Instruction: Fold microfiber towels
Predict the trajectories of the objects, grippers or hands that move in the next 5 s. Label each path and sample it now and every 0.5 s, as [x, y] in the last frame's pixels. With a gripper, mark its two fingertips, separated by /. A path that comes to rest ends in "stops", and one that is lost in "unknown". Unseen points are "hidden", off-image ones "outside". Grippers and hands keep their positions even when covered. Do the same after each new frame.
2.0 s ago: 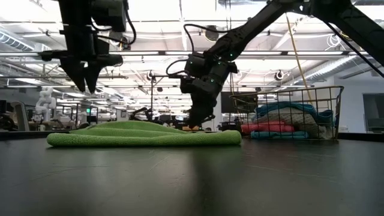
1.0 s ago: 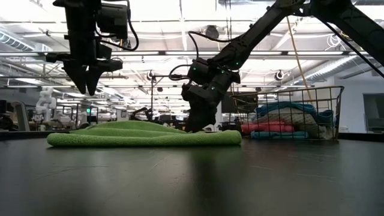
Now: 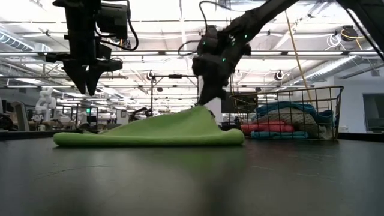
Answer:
green microfiber towel: [157, 131] [161, 133] [165, 136] [168, 137] [168, 137] [169, 137] [172, 138] [175, 140] [179, 140] [182, 141] [183, 142]
wire basket of folded towels: [288, 115] [292, 115] [296, 116] [299, 116] [299, 116] [299, 116] [299, 116] [299, 116] [299, 116] [299, 116] [295, 116]
robot's left gripper: [84, 94]/[91, 95] [84, 94]/[91, 95] [83, 94]/[91, 96] [95, 95]/[102, 96] [121, 118]/[128, 118] [130, 140]/[130, 140] [127, 140]/[128, 140] [115, 133]/[116, 132] [122, 122]/[122, 122] [123, 122]/[125, 122] [126, 122]/[128, 122]
robot's right gripper: [199, 106]/[199, 106] [225, 120]/[225, 120] [228, 122]/[228, 122] [227, 104]/[227, 104] [213, 98]/[213, 98] [215, 99]/[215, 99] [230, 137]/[230, 137] [293, 167]/[293, 167] [264, 111]/[264, 112] [248, 115]/[250, 119] [238, 126]/[240, 128]

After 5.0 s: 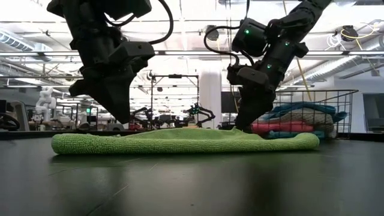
green microfiber towel: [183, 142] [183, 142] [184, 141] [200, 141] [217, 141] [233, 140] stops
robot's left gripper: [126, 122]/[128, 122] [127, 122]/[129, 121] [128, 121]/[130, 121] [128, 121]/[130, 121] [129, 121]/[131, 120] [130, 124]/[132, 124] [130, 124]/[132, 124] [144, 124]/[146, 123] [144, 143]/[146, 142] [140, 144]/[143, 144] [139, 145]/[141, 144]
robot's right gripper: [238, 126]/[240, 128] [232, 130]/[235, 134] [234, 127]/[235, 129] [262, 131]/[262, 131] [255, 122]/[255, 122] [276, 124]/[276, 124] [283, 126]/[283, 125] [274, 118]/[274, 119] [300, 139]/[300, 139] [307, 124]/[307, 124] [296, 131]/[300, 133]

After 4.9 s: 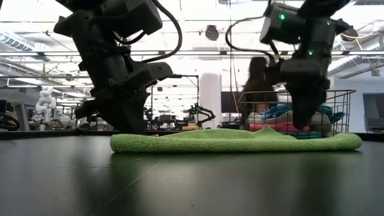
green microfiber towel: [235, 141] [234, 141] [234, 141] [234, 140] [241, 135] [250, 126] [236, 121] [218, 122] [214, 128] [217, 129] [213, 133]
robot's left gripper: [139, 145]/[141, 144] [139, 145]/[141, 144] [139, 145]/[141, 144] [140, 144]/[142, 144] [143, 143]/[145, 143] [152, 143]/[154, 143] [172, 140]/[174, 139] [165, 139]/[167, 138] [137, 101]/[139, 99] [144, 109]/[146, 107] [145, 109]/[147, 108]
robot's right gripper: [297, 125]/[299, 127] [284, 138]/[290, 142] [289, 143]/[291, 145] [280, 138]/[280, 138] [277, 116]/[277, 116] [260, 88]/[260, 88] [216, 80]/[216, 80] [167, 82]/[167, 82] [187, 99]/[187, 99] [221, 108]/[221, 108] [202, 91]/[203, 92]

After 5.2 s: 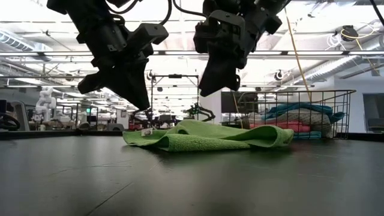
green microfiber towel: [209, 137] [209, 137] [209, 137] [209, 137] [210, 135] [214, 128] [217, 122] [216, 131] [217, 136] stops
robot's left gripper: [146, 109]/[148, 107] [152, 111]/[154, 110] [171, 121]/[173, 119] [178, 151]/[180, 149] [182, 151]/[185, 149] [182, 151]/[184, 149] [187, 149]/[190, 147] [204, 136]/[206, 133] [197, 138]/[199, 134] [159, 100]/[161, 98] [176, 124]/[178, 123]
robot's right gripper: [201, 88]/[202, 94] [281, 97]/[274, 102] [284, 114]/[273, 117] [294, 143]/[281, 144] [289, 150]/[285, 150] [258, 69]/[258, 69] [209, 75]/[209, 75] [222, 106]/[222, 106] [246, 130]/[246, 130] [250, 93]/[244, 102] [249, 104]/[242, 112]

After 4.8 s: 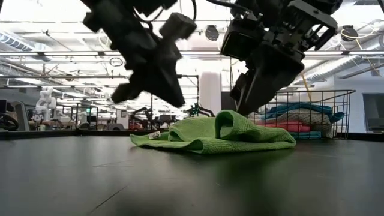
green microfiber towel: [218, 136] [218, 136] [218, 136] [218, 136] [218, 136] [218, 136] [218, 136] [218, 136] [218, 135] [208, 132] [190, 133]
robot's left gripper: [180, 104]/[182, 103] [179, 125]/[181, 123] [185, 122]/[187, 120] [192, 133]/[194, 132] [181, 105]/[182, 104] [173, 105]/[175, 102] [170, 116]/[182, 105] [177, 136]/[191, 124] [188, 128]/[190, 126] [184, 110]/[184, 110] [137, 125]/[139, 124]
robot's right gripper: [249, 103]/[242, 112] [248, 103]/[241, 112] [243, 106]/[237, 113] [241, 107]/[235, 114] [241, 106]/[236, 113] [246, 108]/[240, 116] [249, 109]/[243, 116] [251, 111]/[245, 118] [250, 112]/[244, 119] [252, 114]/[246, 120] [253, 116]/[247, 122]

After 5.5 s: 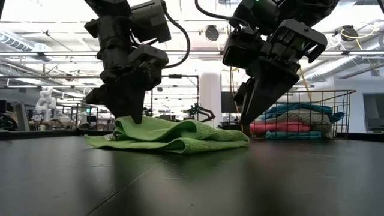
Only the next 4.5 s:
green microfiber towel: [171, 136] [185, 136] [199, 136] [213, 136] [218, 136] [222, 137] [227, 138] [236, 138] stops
robot's left gripper: [128, 128]/[137, 123] [112, 118]/[123, 112] [142, 96]/[153, 88] [182, 82]/[193, 70] [182, 129]/[194, 120] [184, 133]/[197, 122] [185, 132]/[198, 121] [177, 136]/[191, 126] [202, 95]/[214, 79] [193, 114]/[207, 98]
robot's right gripper: [250, 116]/[245, 122] [227, 111]/[225, 115] [252, 161]/[252, 161] [257, 111]/[257, 111] [251, 135]/[251, 135] [279, 128]/[279, 128] [246, 121]/[246, 121] [272, 149]/[272, 149] [262, 108]/[262, 108] [253, 121]/[253, 121]

